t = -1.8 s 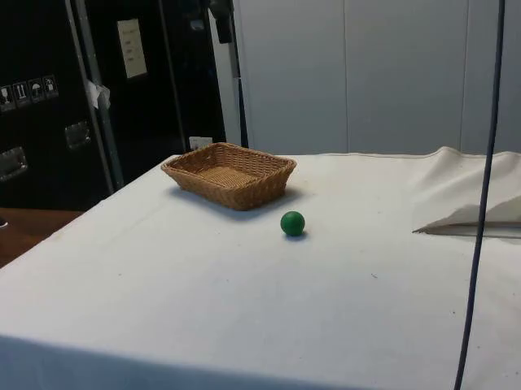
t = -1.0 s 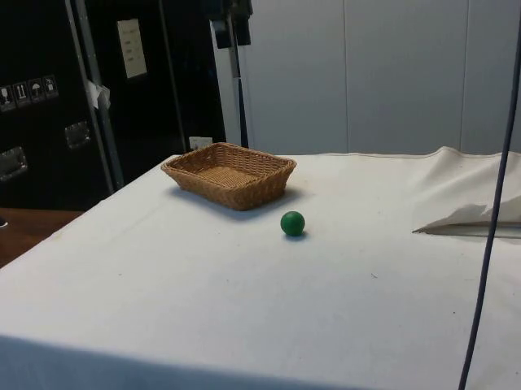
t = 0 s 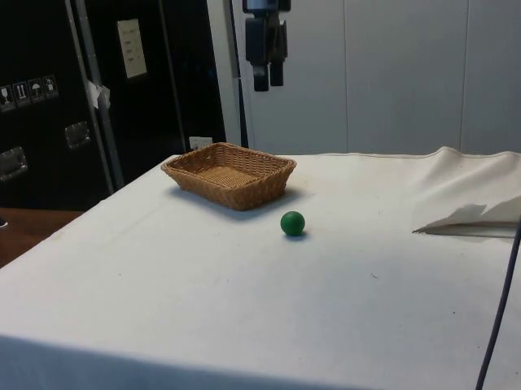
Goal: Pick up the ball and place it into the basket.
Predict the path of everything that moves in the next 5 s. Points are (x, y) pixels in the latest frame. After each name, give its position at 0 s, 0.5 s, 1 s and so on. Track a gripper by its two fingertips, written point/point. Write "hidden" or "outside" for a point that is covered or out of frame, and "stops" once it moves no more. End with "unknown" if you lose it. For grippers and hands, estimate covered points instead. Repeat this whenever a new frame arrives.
green ball: (292, 223) (292, 223) (292, 223) (292, 223) (292, 223) (292, 223) (292, 223) (294, 223) (291, 214) (285, 199) (271, 177)
black two-finger gripper: (261, 89)/(277, 85) (281, 124)/(296, 117) (291, 152)/(305, 141) (291, 178)/(305, 162) (290, 205)/(305, 184) (288, 227)/(303, 203) (282, 235)/(298, 211) (288, 234)/(298, 218) (285, 225)/(295, 210) (279, 211)/(289, 197) (265, 188)/(275, 175)

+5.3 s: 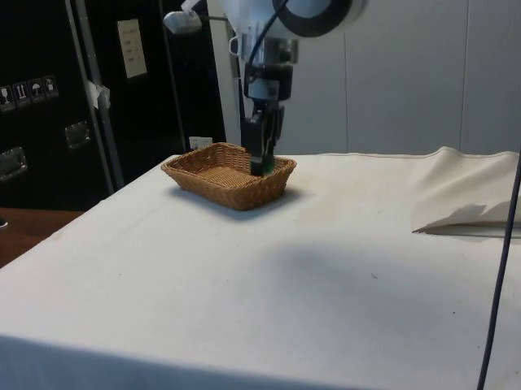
green ball: (263, 163) (246, 144) (229, 130) (221, 132) (224, 142) (231, 151) (237, 153) (245, 169) (239, 171) (231, 173) (233, 172)
black two-finger gripper: (257, 174)/(267, 162) (239, 153)/(251, 143) (221, 139)/(234, 129) (215, 141)/(227, 131) (218, 151)/(229, 141) (225, 160)/(235, 149) (232, 162)/(242, 151) (240, 179)/(249, 167) (238, 180)/(251, 165) (234, 174)/(253, 155) (232, 158)/(252, 142)

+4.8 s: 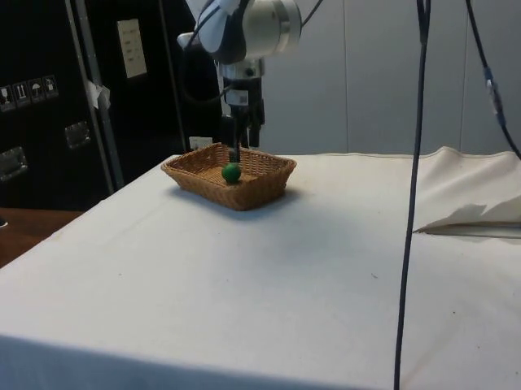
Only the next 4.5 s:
green ball: (231, 172) (237, 171) (242, 169) (247, 168) stops
black two-finger gripper: (234, 162)/(254, 145) (229, 153)/(249, 137) (223, 144)/(244, 128) (219, 137)/(239, 121) (217, 137)/(237, 122) (220, 138)/(241, 124) (227, 140)/(249, 126) (234, 142)/(257, 128) (238, 124)/(258, 112) (242, 114)/(261, 103)

